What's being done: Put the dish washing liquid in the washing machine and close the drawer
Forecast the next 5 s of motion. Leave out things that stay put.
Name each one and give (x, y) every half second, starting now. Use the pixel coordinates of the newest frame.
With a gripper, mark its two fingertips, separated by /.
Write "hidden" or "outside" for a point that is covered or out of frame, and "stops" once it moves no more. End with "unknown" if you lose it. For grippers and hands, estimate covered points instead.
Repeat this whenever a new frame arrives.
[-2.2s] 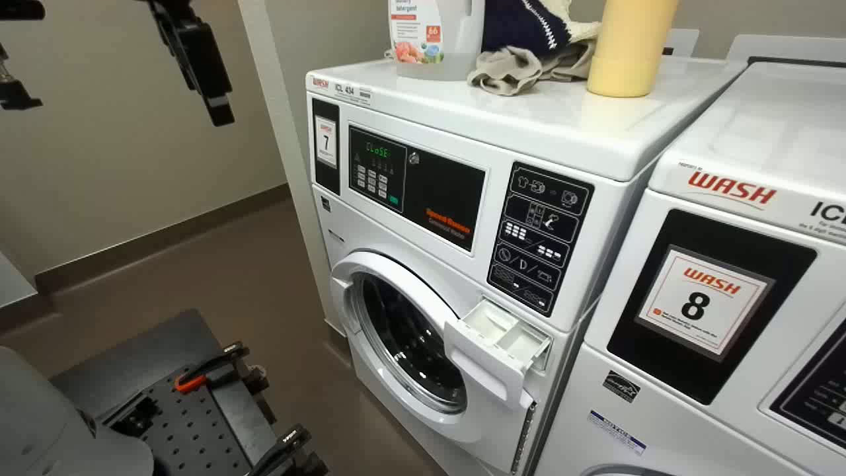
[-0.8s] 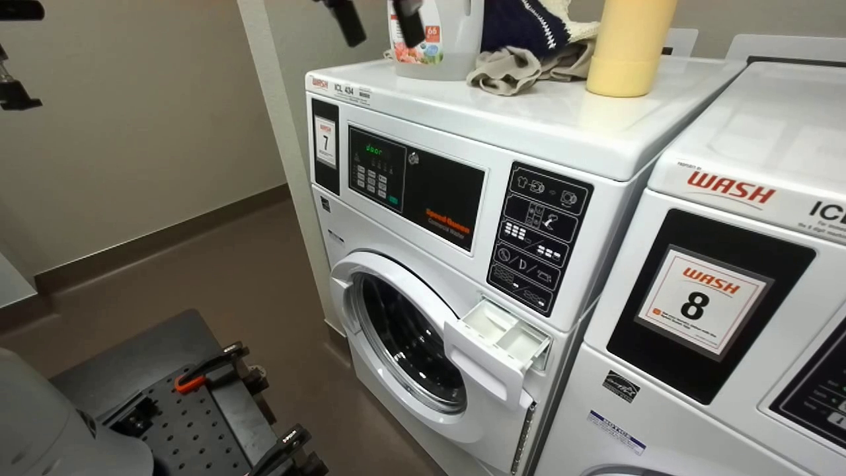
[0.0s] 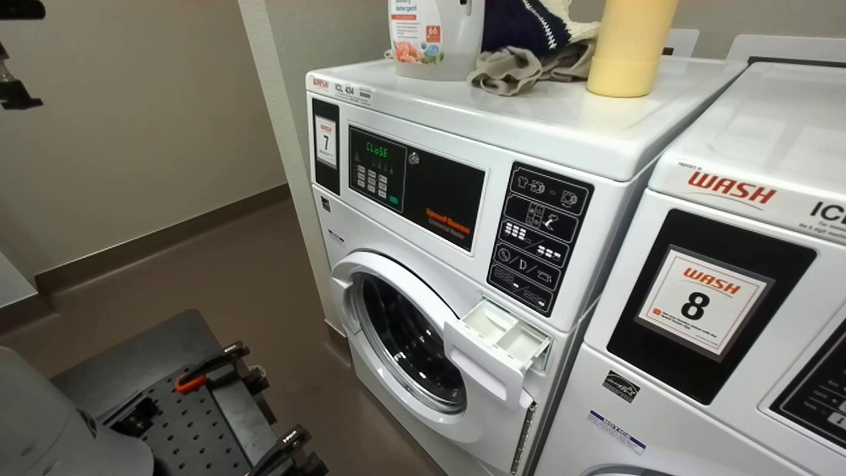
translucent detergent bottle: (436, 19) (436, 19) (436, 19) (436, 19) (436, 19) (436, 19) (436, 19) (436, 19) (435, 18) (434, 17) (412, 13)
gripper: outside/(466, 2) (537, 5)/(475, 15) outside outside outside outside outside outside outside outside outside

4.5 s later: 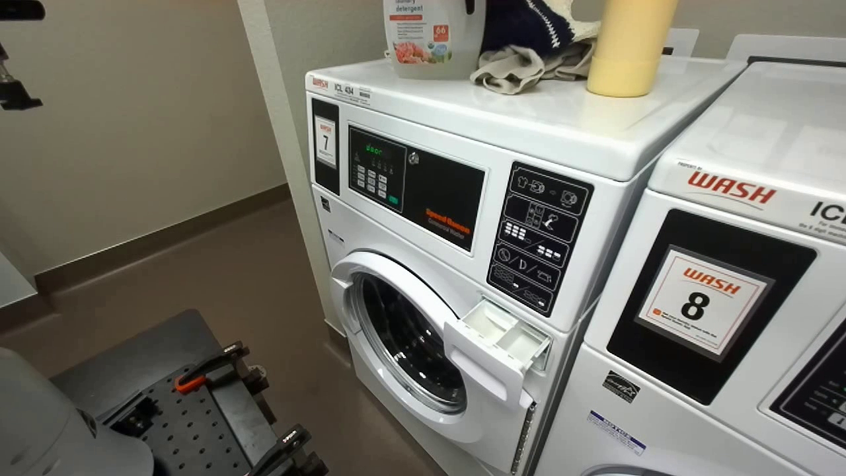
translucent detergent bottle: (434, 17) (410, 13) (386, 9) (362, 4) (329, 3) (307, 4) (304, 17) (309, 39) (313, 60) (312, 89) (310, 113)
gripper: outside outside outside outside outside outside outside outside outside (398, 67)/(378, 70) (398, 93)/(380, 94)

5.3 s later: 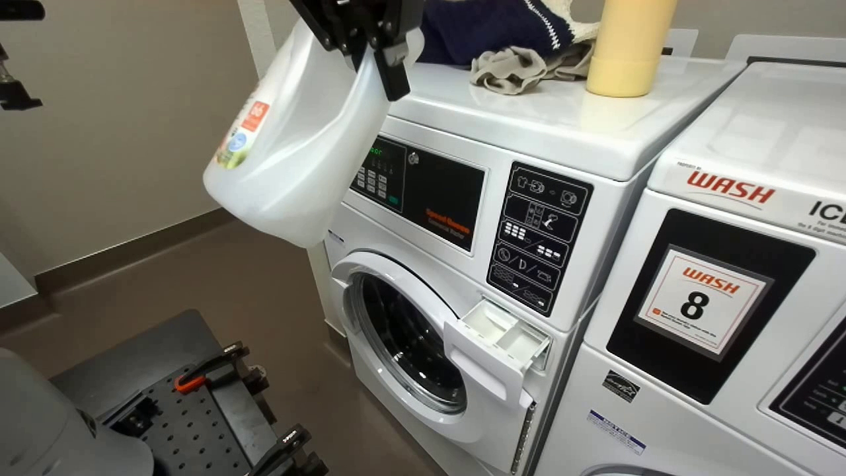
translucent detergent bottle: (311, 116) (309, 196) (297, 278) (316, 313) (355, 313) (398, 300) (367, 277) (317, 284) (311, 297) (322, 288) (326, 265)
gripper: (398, 100)/(380, 101) (406, 186)/(388, 182) (387, 297)/(371, 283) (398, 372)/(383, 350) (448, 363)/(431, 343) (502, 345)/(483, 328) (453, 330)/(437, 312) (406, 346)/(394, 323) (398, 385)/(387, 360) (388, 368)/(382, 344) (381, 354)/(377, 330)

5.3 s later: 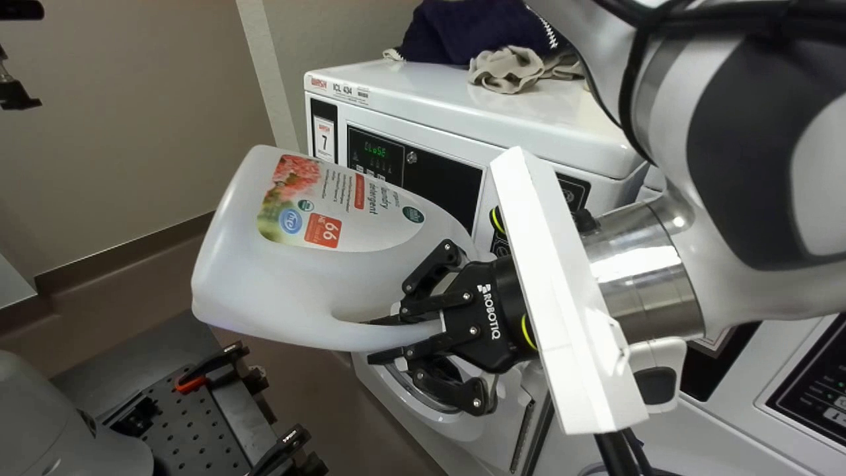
translucent detergent bottle: (328, 253) (333, 258) (330, 259) (327, 264) (332, 268) (336, 263) (326, 240) (318, 218) (305, 167) (285, 62) (398, 38)
gripper: (374, 355)/(372, 330) (374, 361)/(373, 336) (368, 361)/(368, 337) (362, 372)/(363, 346) (361, 375)/(364, 349) (364, 369)/(367, 344) (369, 344)/(368, 320) (388, 298)/(380, 278) (410, 220)/(396, 204) (405, 65)/(384, 59) outside

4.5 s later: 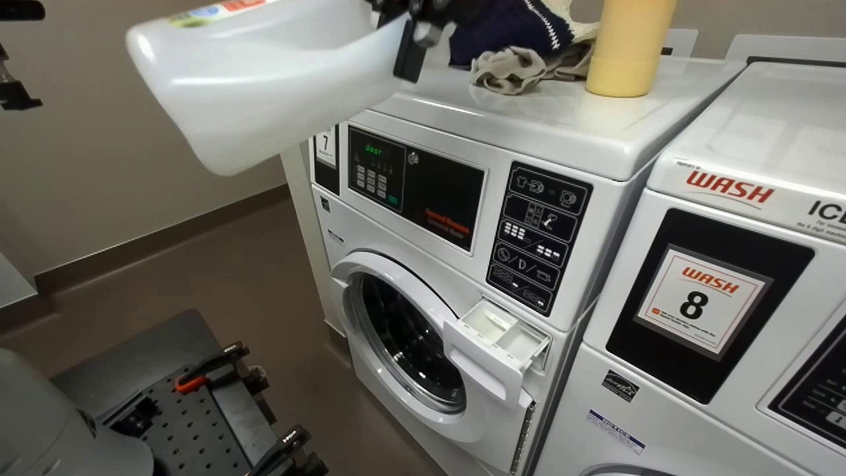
translucent detergent bottle: (278, 63) (391, 40) (504, 16) (532, 6) (543, 11) (555, 19) (574, 22) (592, 26) (605, 31) stops
gripper: (402, 76)/(382, 69) outside outside outside outside outside outside outside outside outside outside

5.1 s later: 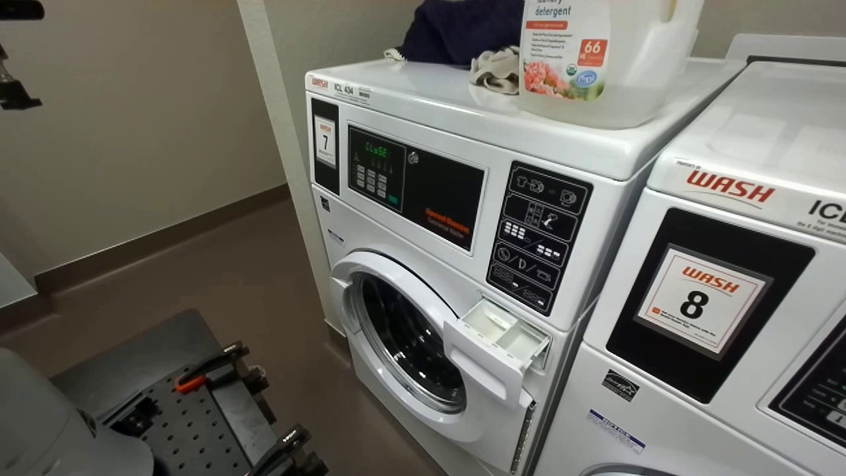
gripper: outside (536, 92)/(447, 92) (502, 242)/(421, 224) (516, 337)/(434, 311) (529, 309)/(441, 281) (479, 384)/(408, 349) (494, 416)/(426, 391) (511, 417)/(448, 401) (542, 414)/(480, 406) (560, 397)/(500, 398) (570, 366)/(515, 383)

